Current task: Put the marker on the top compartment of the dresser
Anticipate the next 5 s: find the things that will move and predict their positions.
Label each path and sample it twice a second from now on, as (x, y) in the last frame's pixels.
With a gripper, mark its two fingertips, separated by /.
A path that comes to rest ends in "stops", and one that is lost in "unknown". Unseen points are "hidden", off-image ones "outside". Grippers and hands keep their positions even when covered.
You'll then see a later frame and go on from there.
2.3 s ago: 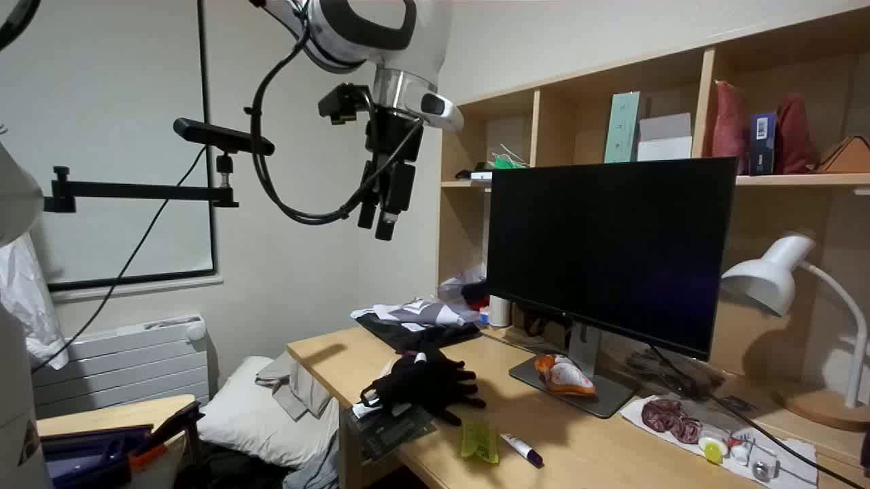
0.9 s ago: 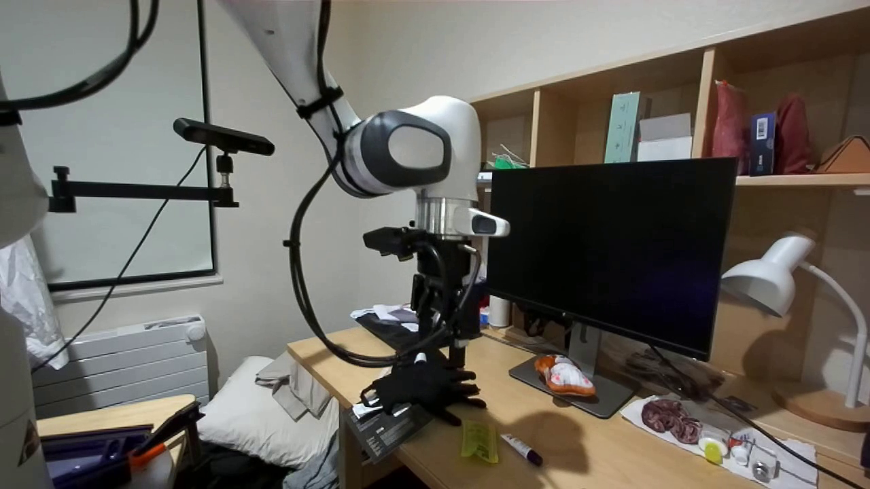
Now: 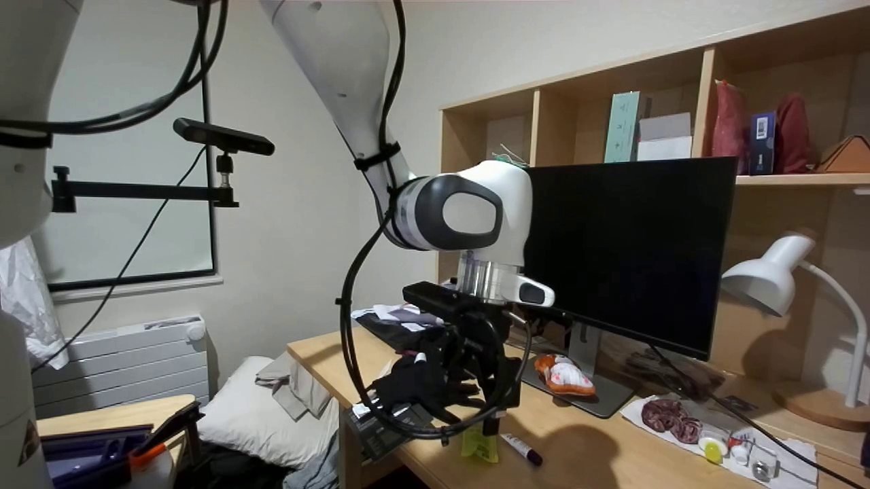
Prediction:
gripper: (489, 433)/(453, 404) (480, 431)/(456, 400) (455, 415)/(456, 387) (456, 410)/(463, 381) (484, 406)/(501, 380) (472, 411)/(496, 393) (492, 438)/(525, 421) (506, 461)/(538, 439) (522, 473)/(551, 452) (536, 470)/(549, 461) (539, 468)/(547, 462)

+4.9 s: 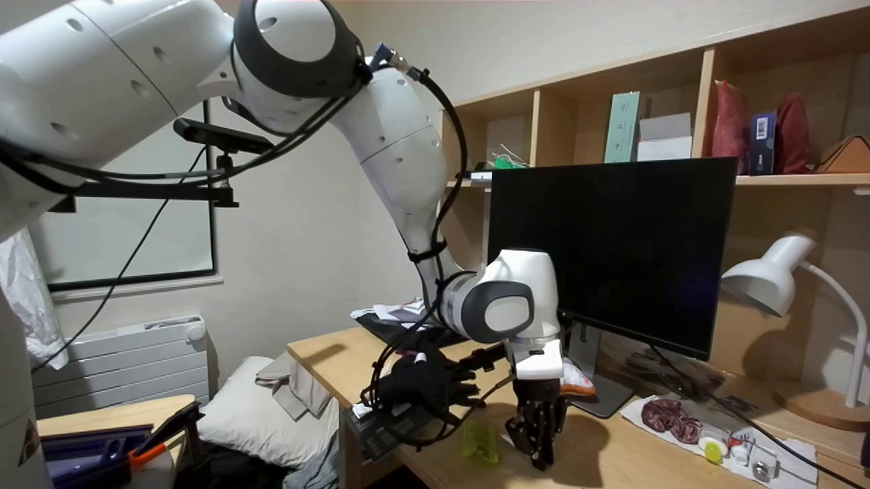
white marker with black cap: (523, 448) (530, 453) (537, 462) hidden hidden hidden hidden hidden hidden hidden hidden
gripper: (539, 468)/(547, 462) (548, 465)/(555, 459) (530, 474)/(536, 466) outside outside outside outside/(533, 481) (498, 441)/(506, 401) (484, 436)/(487, 397) (488, 439)/(493, 401) (471, 438)/(487, 404)

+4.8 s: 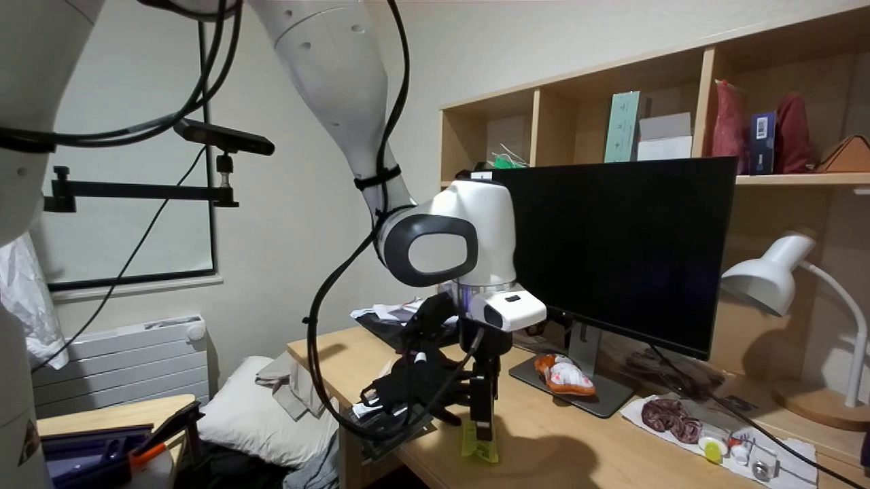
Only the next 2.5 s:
gripper: (485, 437)/(491, 400) (458, 436)/(485, 407) (452, 441)/(485, 414) (432, 442)/(479, 430) (444, 435)/(494, 430) (453, 443)/(501, 440)

